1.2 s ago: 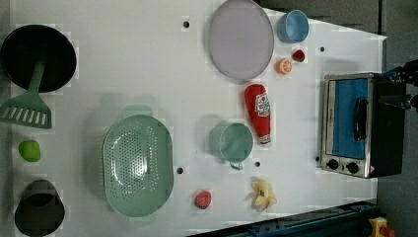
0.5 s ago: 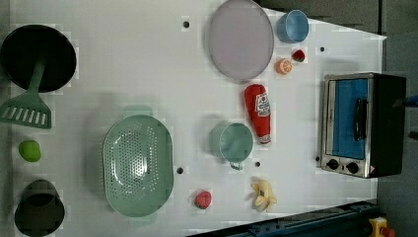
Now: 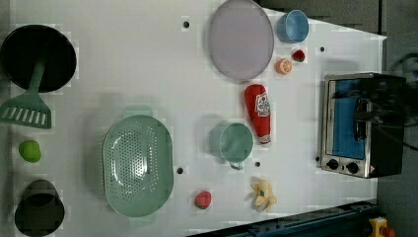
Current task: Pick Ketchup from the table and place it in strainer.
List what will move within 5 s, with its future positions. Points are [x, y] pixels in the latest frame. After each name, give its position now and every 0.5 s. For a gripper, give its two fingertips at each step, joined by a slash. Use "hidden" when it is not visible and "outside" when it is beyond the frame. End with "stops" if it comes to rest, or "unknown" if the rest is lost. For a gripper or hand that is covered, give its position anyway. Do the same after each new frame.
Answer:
red ketchup bottle: [259, 113] [259, 113] [259, 113] [259, 111] [260, 109] [257, 109] [265, 116] [256, 127] [240, 135] [213, 147] [154, 159]
black two-finger gripper: [334, 95]/[355, 117] [300, 98]/[327, 107] [269, 104]/[300, 106] [253, 115]/[282, 114] [246, 121]/[271, 120] [247, 118]/[266, 118] [256, 123]/[273, 122] [246, 134]/[265, 133] [227, 143]/[248, 144] [198, 156]/[221, 157] [148, 163]/[174, 164]

